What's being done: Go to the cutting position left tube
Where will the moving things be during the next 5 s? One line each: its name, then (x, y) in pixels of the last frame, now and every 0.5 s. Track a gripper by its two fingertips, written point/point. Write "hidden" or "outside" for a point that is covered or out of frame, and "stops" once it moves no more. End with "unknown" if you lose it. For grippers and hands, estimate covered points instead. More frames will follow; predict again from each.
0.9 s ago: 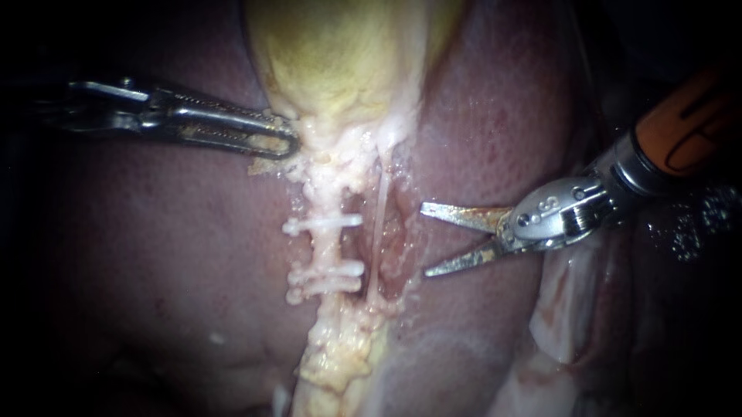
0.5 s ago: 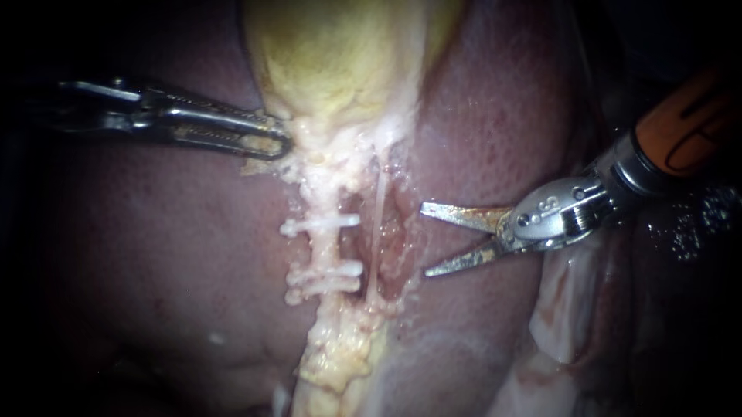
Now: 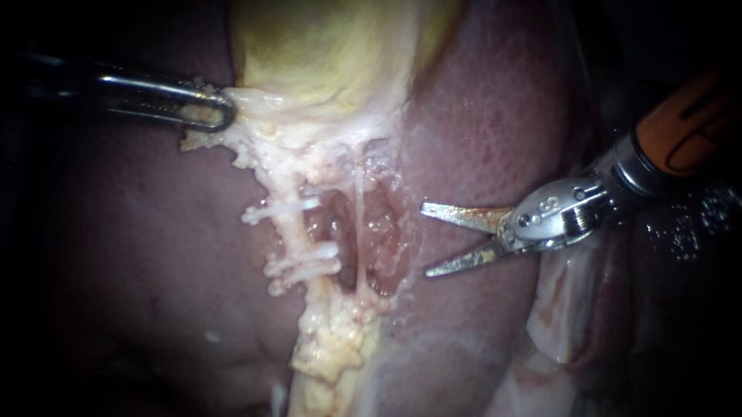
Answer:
white duct with clips: (296, 233) (291, 229) (291, 229) (291, 229) (291, 229) (291, 229) (287, 230) (278, 235) (271, 242) (265, 246) (294, 257)
right gripper: (421, 208)/(425, 273) (413, 214)/(416, 280) (370, 217)/(370, 283) (354, 208)/(352, 270) (333, 208)/(335, 267) (303, 216)/(311, 275) (259, 224)/(263, 278) (223, 222)/(228, 277) (203, 230)/(208, 287) (193, 238)/(198, 297) (183, 273)/(185, 277)

